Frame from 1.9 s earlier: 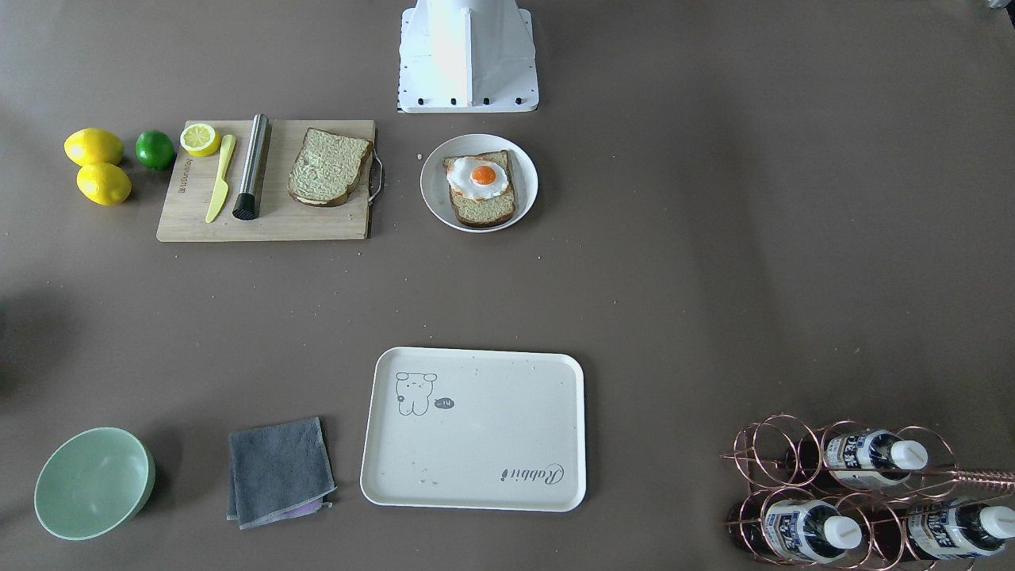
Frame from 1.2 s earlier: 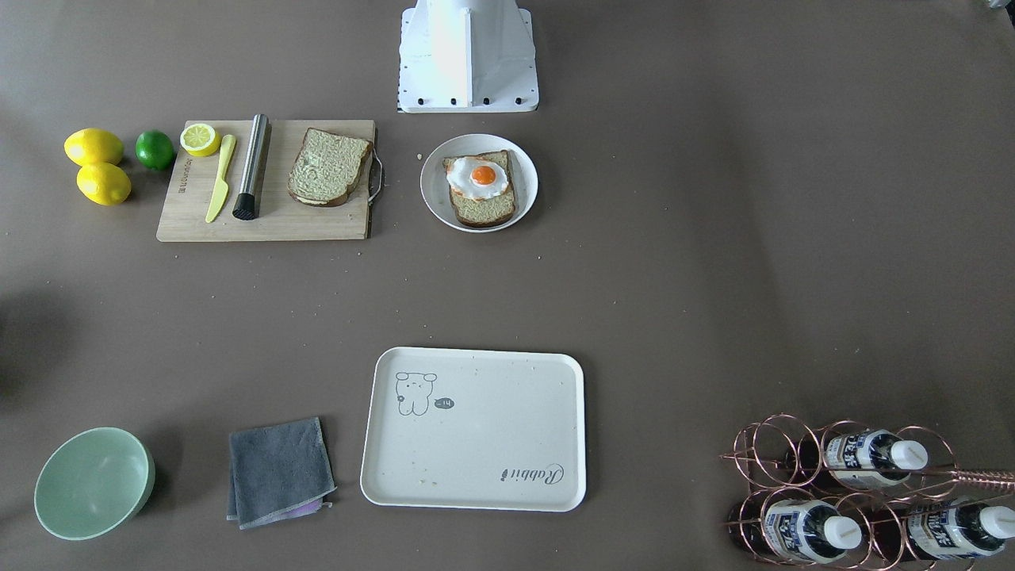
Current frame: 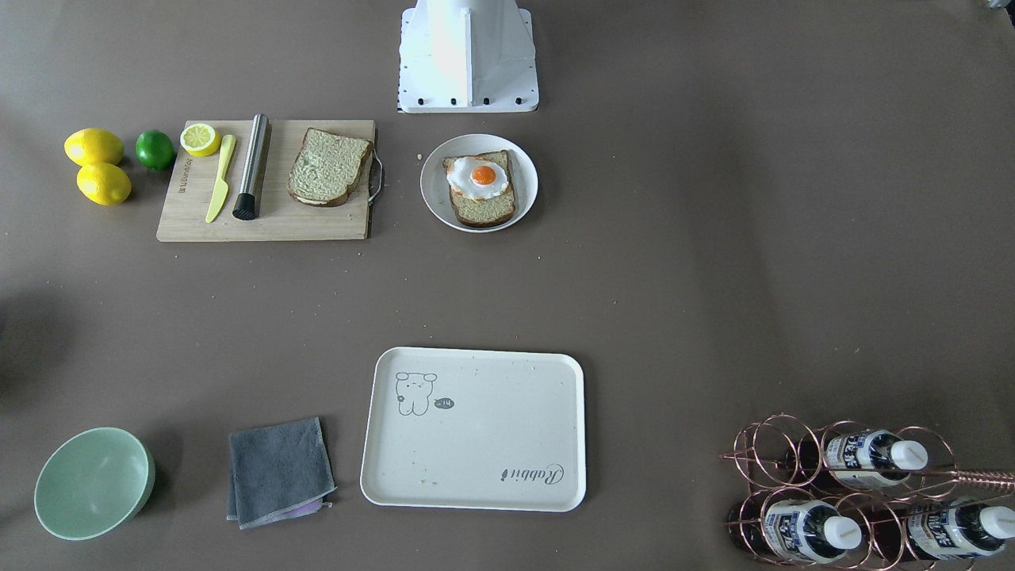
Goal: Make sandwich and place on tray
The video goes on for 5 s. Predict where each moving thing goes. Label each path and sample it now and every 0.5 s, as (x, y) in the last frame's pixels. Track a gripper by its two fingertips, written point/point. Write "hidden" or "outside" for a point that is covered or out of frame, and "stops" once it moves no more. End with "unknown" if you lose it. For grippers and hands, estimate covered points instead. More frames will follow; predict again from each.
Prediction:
robot's left gripper: outside outside outside outside outside outside outside outside outside/(1002, 230) (931, 250)/(875, 236) (802, 239)/(754, 227)
robot's right gripper: outside outside outside outside outside outside outside outside (20, 285)/outside (133, 262)/(75, 282) (207, 206)/(156, 224)

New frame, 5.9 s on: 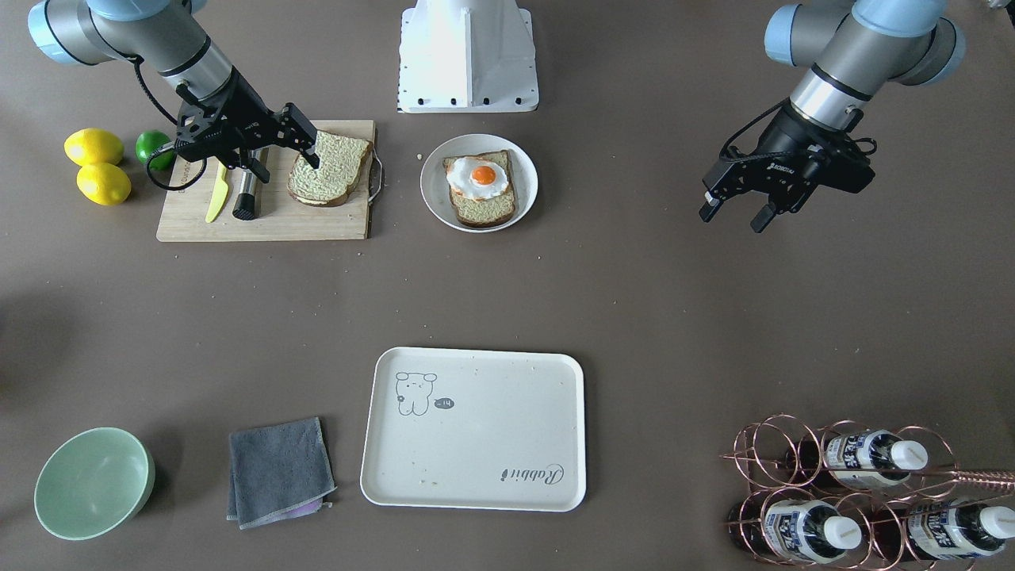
plain bread slice: (330, 167) (330, 167) (330, 167) (330, 167) (333, 166) (340, 165) (356, 164) (396, 166) (458, 170) (480, 174) (480, 178)
robot's left gripper: (751, 230)/(703, 220) (750, 232)/(702, 222) (748, 234)/(700, 224) (745, 235)/(697, 225) (744, 235)/(697, 225) (743, 237)/(695, 227) (739, 240)/(692, 230) (735, 246)/(688, 237) (735, 252)/(687, 243) stops
robot's right gripper: (316, 165)/(269, 179) (322, 154)/(287, 165) (314, 154)/(280, 164) (310, 161)/(287, 167) (313, 164)/(290, 170) (310, 165)/(307, 166) (308, 162)/(305, 163) (388, 173)/(386, 174) (442, 176)/(440, 178) (454, 171)/(452, 172) (454, 178)/(447, 182)

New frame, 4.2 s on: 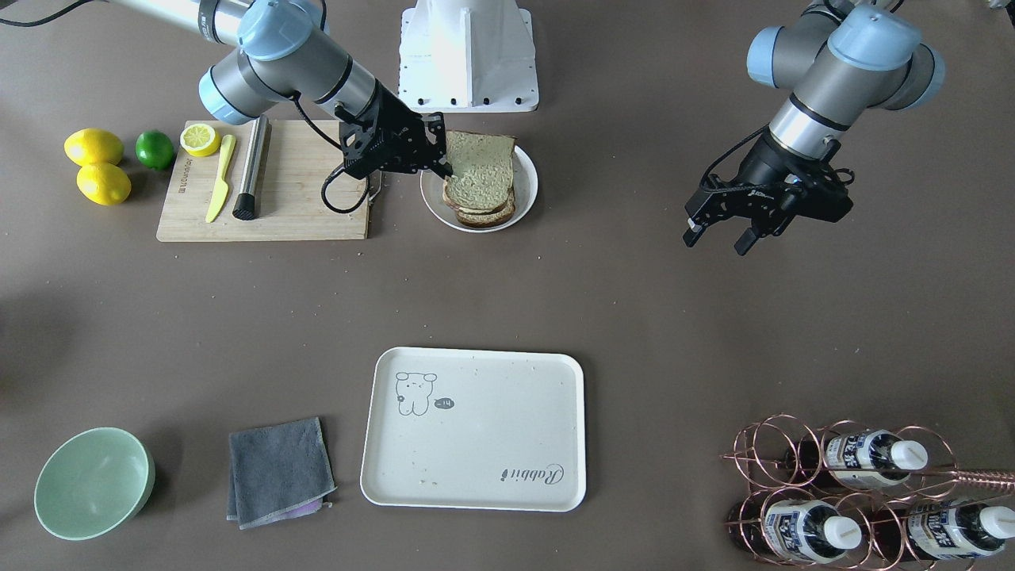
plain bread slice: (479, 171) (480, 175) (480, 178) (478, 179) (477, 179) (477, 179) (477, 179) (477, 180) (476, 181) (476, 183) (479, 198)
robot's left gripper: (735, 253)/(687, 244) (736, 253)/(689, 245) (737, 253)/(689, 245) (729, 254)/(681, 246) (688, 244)/(641, 235) (609, 212)/(565, 202) (563, 191)/(526, 184) (552, 188)/(521, 182) (536, 184)/(522, 181) (534, 189)/(533, 189) (542, 194)/(541, 194)
robot's right gripper: (449, 173)/(447, 174) (453, 173)/(451, 174) (459, 176)/(442, 186) (457, 169)/(414, 194) (417, 192)/(369, 213) (353, 233)/(301, 247) (325, 246)/(273, 258) stops

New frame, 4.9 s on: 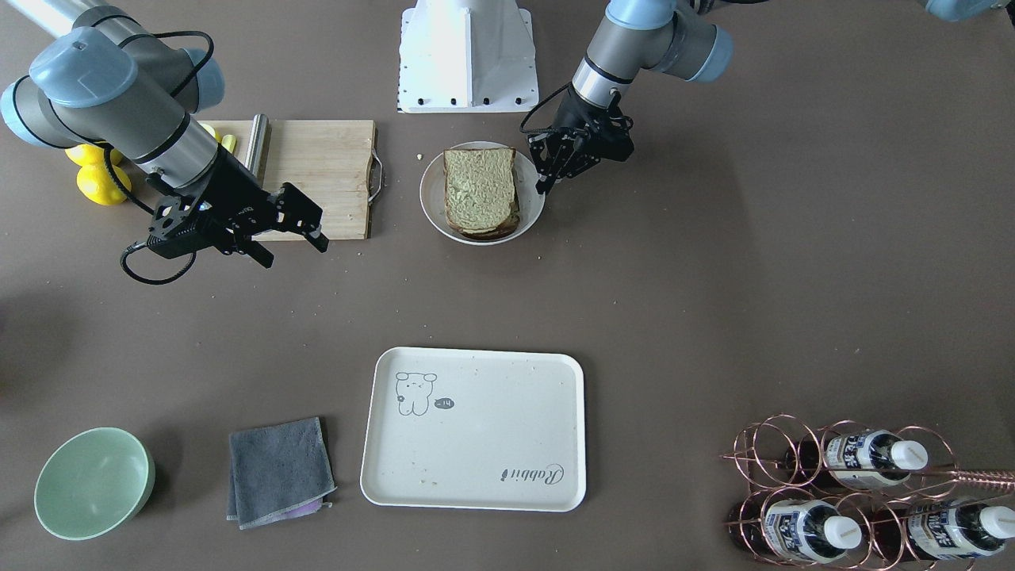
plain bread slice: (479, 190) (476, 255) (473, 320) (479, 383) (485, 427) stops
round white plate: (482, 194) (478, 257) (475, 321) (482, 384) (488, 429) stops
bread slice with fried egg: (484, 198) (481, 261) (478, 323) (484, 386) (490, 430) stops
robot's left gripper: (541, 194)/(540, 194) (550, 222)/(549, 222) (538, 293)/(537, 293) (540, 364)/(539, 365) (545, 390)/(544, 390) (549, 385)/(533, 392) (585, 380)/(540, 396) (607, 365)/(561, 378) (632, 305)/(587, 313) (685, 290)/(638, 298) (865, 288)/(805, 290)
robot's right gripper: (324, 248)/(274, 263) (325, 247)/(274, 261) (324, 245)/(274, 260) (323, 249)/(273, 262) (320, 254)/(270, 266) (320, 256)/(269, 268) (322, 257)/(271, 269) (322, 260)/(270, 273) (280, 266)/(228, 278) (124, 286)/(66, 292) outside

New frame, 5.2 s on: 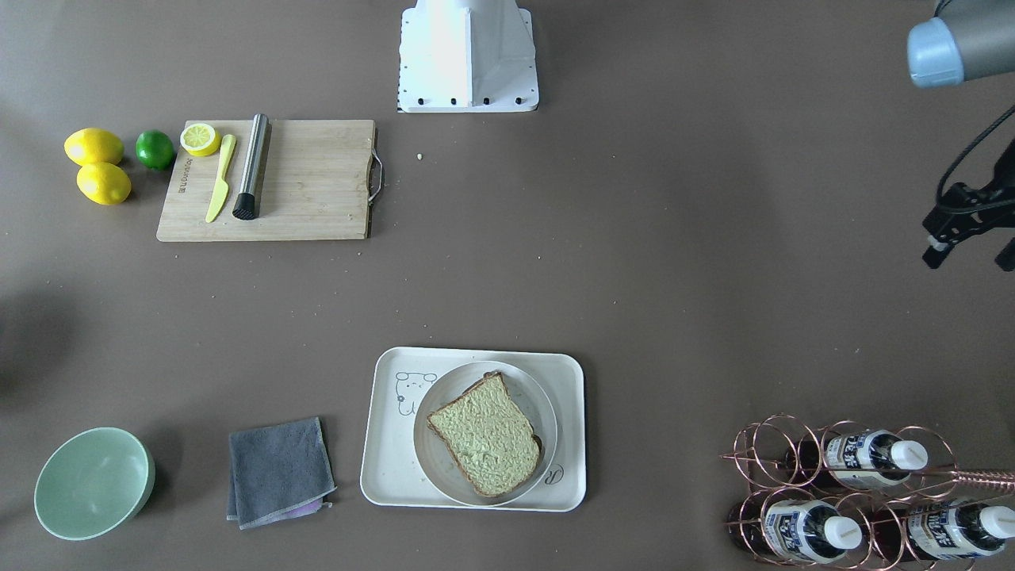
robot's left gripper: (992, 268)/(925, 265) outside outside stops

